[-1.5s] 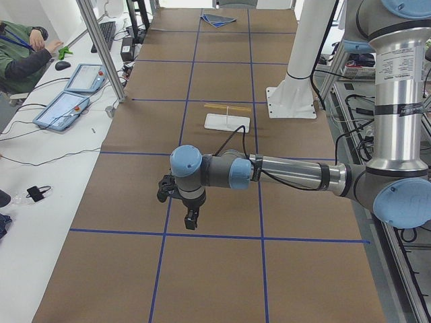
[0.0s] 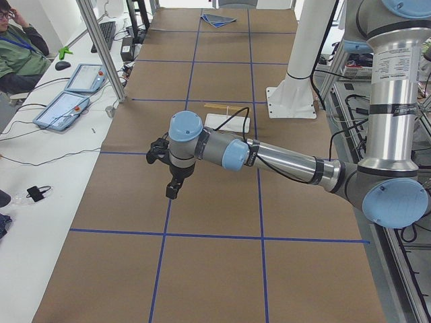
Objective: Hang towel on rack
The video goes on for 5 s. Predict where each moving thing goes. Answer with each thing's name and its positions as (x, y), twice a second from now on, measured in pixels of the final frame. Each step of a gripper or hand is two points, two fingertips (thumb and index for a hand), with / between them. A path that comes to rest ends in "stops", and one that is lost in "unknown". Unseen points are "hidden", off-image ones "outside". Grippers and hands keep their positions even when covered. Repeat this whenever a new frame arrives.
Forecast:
grey and blue towel: (218, 20) (218, 20) (218, 20) (218, 20) (218, 20) (218, 20) (218, 20) (218, 20) (218, 20) (216, 20) (204, 17)
robot's left gripper: (175, 197)/(186, 177) (161, 190)/(174, 171) (160, 191)/(173, 172) (160, 191)/(174, 172) stops
robot's right gripper: (211, 2)/outside (212, 8)/(208, 2) (210, 13)/(207, 8) (210, 13)/(207, 8) (211, 13)/(208, 8) (211, 14)/(208, 8) (212, 16)/(210, 10) (213, 17)/(211, 12) (212, 17)/(211, 14) (212, 16)/(212, 15) (205, 13)/(205, 13)

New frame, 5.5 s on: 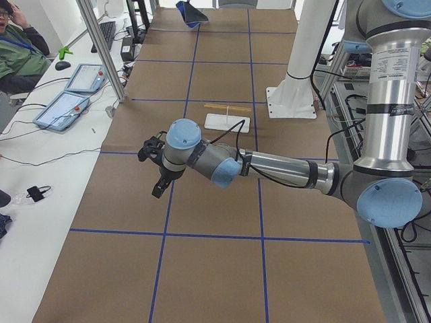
grey and blue towel: (191, 15) (181, 26) (180, 39) (185, 55) (190, 67) (198, 74) (202, 77) (203, 78) (203, 78) (203, 80) (203, 82)
human hand on the right: (9, 18)/(11, 7) (9, 16)/(11, 5) (8, 17)/(9, 6) (6, 21)/(6, 10) (5, 23)/(4, 12) stops
robot's left gripper: (159, 193)/(173, 175) (156, 188)/(170, 170) (147, 166)/(159, 147) (157, 131)/(160, 111) (175, 96)/(170, 78) (192, 80)/(184, 64) (199, 74)/(191, 59) (201, 74)/(194, 61) (201, 72)/(197, 64) (200, 68)/(200, 67) (200, 67)/(199, 67)
robot's right gripper: (189, 4)/(189, 4) (178, 10)/(177, 10) (177, 27)/(177, 27) (182, 43)/(182, 42) (189, 54)/(189, 53) (196, 61)/(196, 60) (199, 63)/(199, 63) stops

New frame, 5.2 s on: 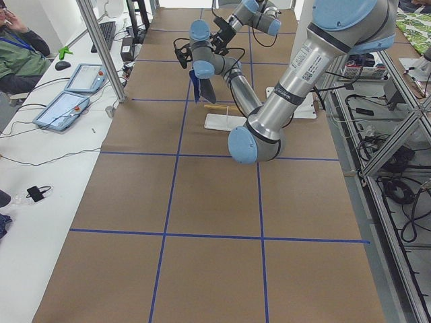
grey and blue towel: (203, 83) (206, 84) (210, 85) (215, 90) (218, 96) hidden hidden hidden hidden (215, 114) (215, 114)
robot's left gripper: (198, 67)/(198, 67) (198, 63)/(198, 63) (204, 64)/(204, 64) (216, 77)/(216, 76) (220, 94)/(220, 93) (217, 112)/(218, 112) (214, 123)/(214, 122) (210, 131)/(213, 121) (193, 146)/(199, 130) (170, 170)/(179, 154) (157, 221)/(169, 200)
robot's right gripper: (209, 62)/(203, 56) (212, 59)/(202, 49) (200, 51)/(194, 42) (189, 33)/(185, 26) (184, 19)/(180, 12) (185, 12)/(181, 6) (186, 11)/(182, 4) (188, 11)/(184, 4) (197, 12)/(194, 5) (203, 9)/(201, 3) (203, 8)/(202, 2)

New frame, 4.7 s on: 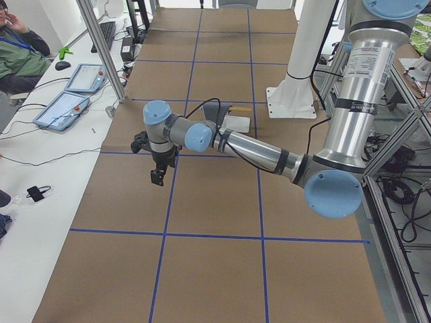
human hand on the right: (6, 24)/(5, 15) (6, 25)/(5, 15) (6, 25)/(5, 15) (6, 24)/(5, 14) (8, 19)/(6, 9) (10, 17)/(7, 8) (11, 15)/(8, 8) stops
robot's left gripper: (161, 186)/(172, 169) (163, 240)/(173, 217) (173, 247)/(181, 222) (175, 232)/(182, 207) (177, 226)/(184, 202) (178, 227)/(185, 202) (179, 228)/(186, 204) (180, 230)/(186, 206) (180, 231)/(186, 207) (185, 235)/(190, 210) (188, 238)/(193, 213)

